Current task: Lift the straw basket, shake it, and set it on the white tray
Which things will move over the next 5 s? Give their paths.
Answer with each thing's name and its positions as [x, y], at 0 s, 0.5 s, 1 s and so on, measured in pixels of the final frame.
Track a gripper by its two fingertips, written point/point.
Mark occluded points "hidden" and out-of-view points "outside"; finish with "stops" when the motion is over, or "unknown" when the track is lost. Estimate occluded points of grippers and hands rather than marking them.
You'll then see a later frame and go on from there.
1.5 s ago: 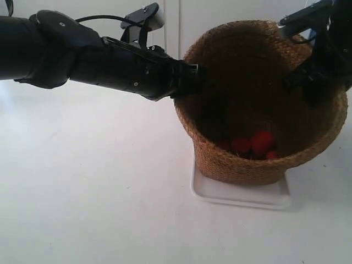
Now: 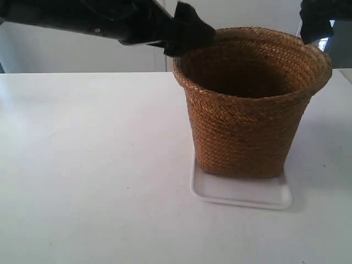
robot's right gripper: [307, 36]/outside [313, 44]/outside outside outside outside outside outside outside outside outside outside

